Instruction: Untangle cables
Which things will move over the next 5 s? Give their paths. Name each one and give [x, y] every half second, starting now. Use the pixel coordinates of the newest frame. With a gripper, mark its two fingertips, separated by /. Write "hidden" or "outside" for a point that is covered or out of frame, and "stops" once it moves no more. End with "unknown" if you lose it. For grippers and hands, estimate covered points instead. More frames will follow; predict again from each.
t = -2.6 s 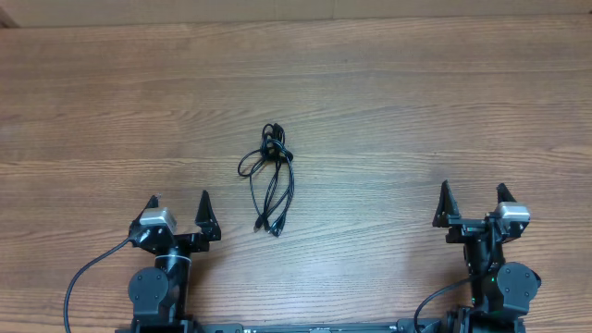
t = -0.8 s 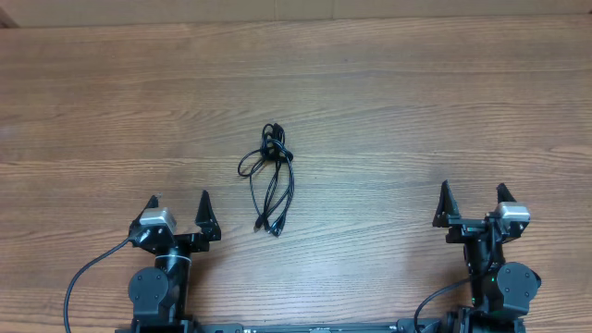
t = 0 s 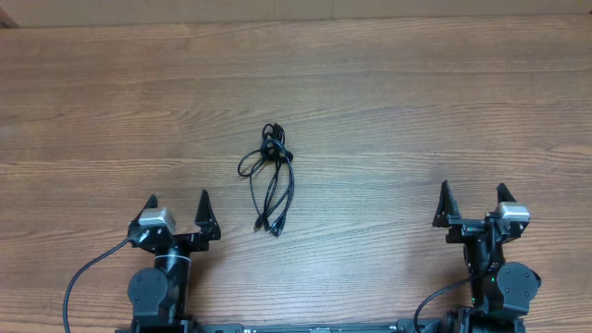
robot's left gripper: [157, 197]/[204, 192] [163, 196]/[211, 195] [162, 198]/[212, 200] [174, 183]/[220, 186] [192, 177]/[235, 183] [195, 179]/[237, 187] [205, 176]/[246, 187] [209, 172]/[250, 185] [217, 139]/[259, 152] [234, 143]/[271, 156] [244, 134]/[280, 148]

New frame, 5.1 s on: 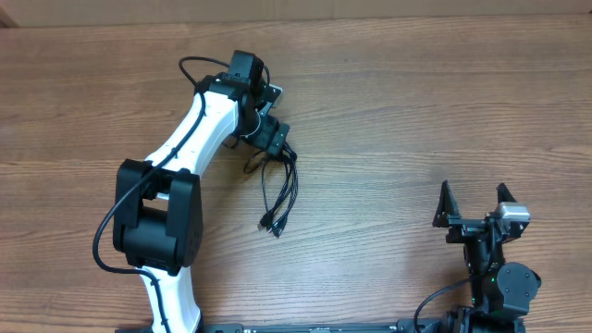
tangled black cable bundle: [277, 175] [276, 175] [274, 175] [273, 175] [267, 181] [260, 185] [266, 160] [278, 154] [294, 165] [312, 161] [319, 152]
robot's left gripper: [244, 131]/[281, 145] [245, 128]/[282, 142] [248, 133]/[284, 139] [253, 132]/[288, 137] [256, 143]/[286, 148] [269, 146]/[270, 147] [273, 117]/[273, 117] [303, 122]/[303, 122] [321, 142]/[322, 142] [338, 128]/[338, 128] [340, 125]/[340, 125]
robot's right gripper: [446, 184]/[497, 185] [445, 184]/[496, 185] [446, 184]/[497, 185] [445, 184]/[496, 185] [445, 184]/[496, 185] [445, 184]/[496, 185] [446, 184]/[496, 185] [445, 184]/[496, 185] [446, 184]/[497, 184] [430, 188]/[468, 176] [416, 196]/[441, 185]

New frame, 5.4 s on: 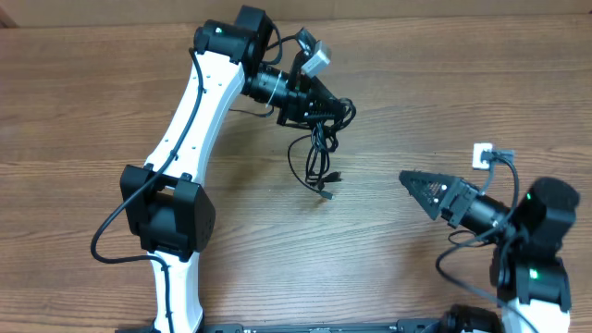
tangled black cable bundle: [321, 145] [308, 137] [304, 154] [319, 177] [324, 181] [326, 184] [331, 185] [337, 180] [339, 167] [334, 161] [324, 159]
robot's left gripper: [344, 111]/[344, 111] [329, 99]/[329, 99] [317, 113]/[317, 113] [339, 139]/[339, 139] [342, 146]/[343, 146] [349, 151]/[349, 151] [344, 152]/[351, 153] [336, 147]/[353, 149] [304, 119]/[323, 129] [313, 120]/[333, 135] [334, 134]/[335, 134]
robot's right gripper: [402, 177]/[412, 175] [398, 168]/[403, 162] [363, 171]/[381, 153] [339, 186]/[365, 157] [338, 183]/[361, 162] [344, 174]/[354, 165] [348, 171]/[349, 171] [353, 168]/[353, 168] [360, 154]/[360, 154] [354, 149]/[354, 149] [351, 148]/[351, 148]

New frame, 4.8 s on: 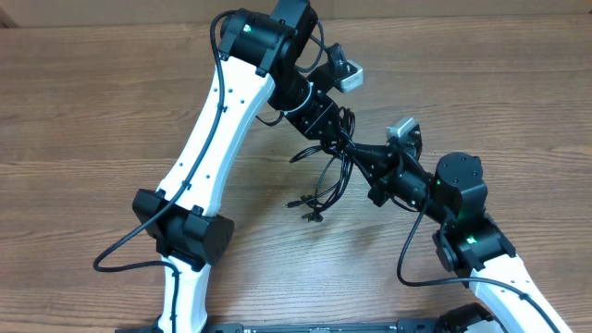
tangled black cable bundle: [332, 163] [313, 154] [293, 146] [284, 141] [316, 154] [339, 169] [340, 169] [344, 170] [344, 168] [330, 154] [307, 133]
robot's left gripper: [332, 131]/[338, 137] [329, 134]/[329, 135] [314, 126]/[314, 126] [270, 105]/[271, 105] [308, 121]/[308, 121] [332, 135]/[332, 135] [335, 136]/[335, 136] [339, 137]/[339, 137] [338, 135]/[338, 135] [332, 127]/[332, 127] [280, 94]/[280, 94]
robot's right gripper: [351, 149]/[351, 149] [350, 149]/[351, 149] [350, 151]/[350, 151] [354, 158]/[358, 153] [338, 168]/[366, 144] [358, 150]/[361, 148] [351, 155]/[372, 142] [362, 150]/[362, 150] [362, 153]/[362, 153] [360, 155]/[360, 155] [349, 168]/[349, 168]

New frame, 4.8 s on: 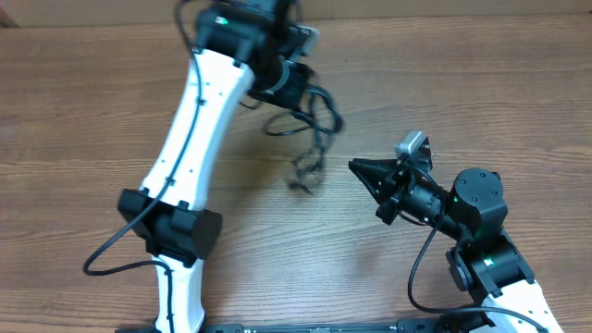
tangled black cable bundle: [310, 134] [302, 130] [315, 145] [331, 158] [330, 159] [317, 144] [301, 127] [307, 136] [326, 151] [334, 155] [329, 152]
robot's left gripper: [293, 98]/[293, 98] [286, 101]/[287, 101] [304, 115]/[304, 115] [326, 127]/[326, 127] [322, 125]/[322, 125] [314, 111]/[315, 112] [292, 97]/[292, 97] [289, 103]/[290, 103] [317, 119]/[317, 119] [325, 126]/[325, 126] [326, 125]/[326, 126]
robot's right gripper: [352, 164]/[352, 164] [341, 177]/[359, 155] [340, 165]/[365, 144] [361, 145]/[362, 145] [354, 151]/[354, 151] [341, 167]/[341, 167] [336, 181]/[336, 179] [328, 188]/[350, 157] [349, 156]/[368, 144] [359, 149]/[369, 144] [362, 148]/[362, 148]

